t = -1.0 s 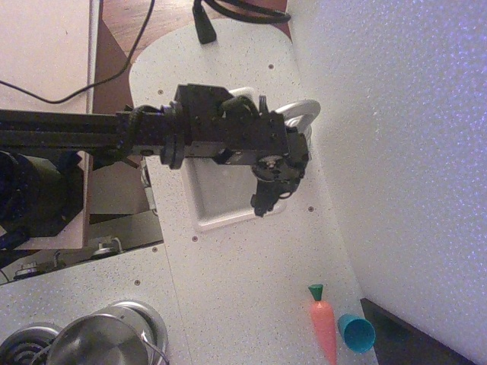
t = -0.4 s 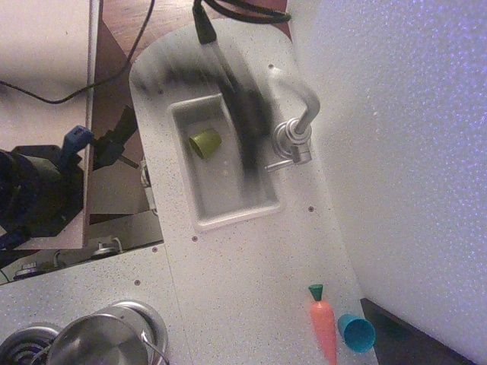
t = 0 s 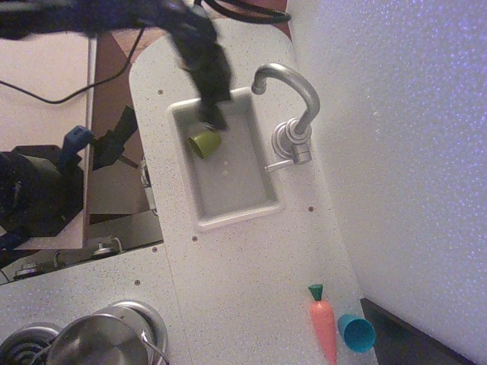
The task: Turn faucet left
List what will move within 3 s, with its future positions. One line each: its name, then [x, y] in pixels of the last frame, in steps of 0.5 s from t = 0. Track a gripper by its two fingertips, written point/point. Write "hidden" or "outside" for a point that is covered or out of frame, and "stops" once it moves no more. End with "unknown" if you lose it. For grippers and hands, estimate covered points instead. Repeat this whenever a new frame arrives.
black robot gripper: [219, 130]/[206, 123] [208, 146]/[195, 140] [253, 173]/[242, 165] [242, 179]/[232, 171] [232, 119]/[225, 115] [226, 123]/[219, 121] [212, 158]/[205, 157]

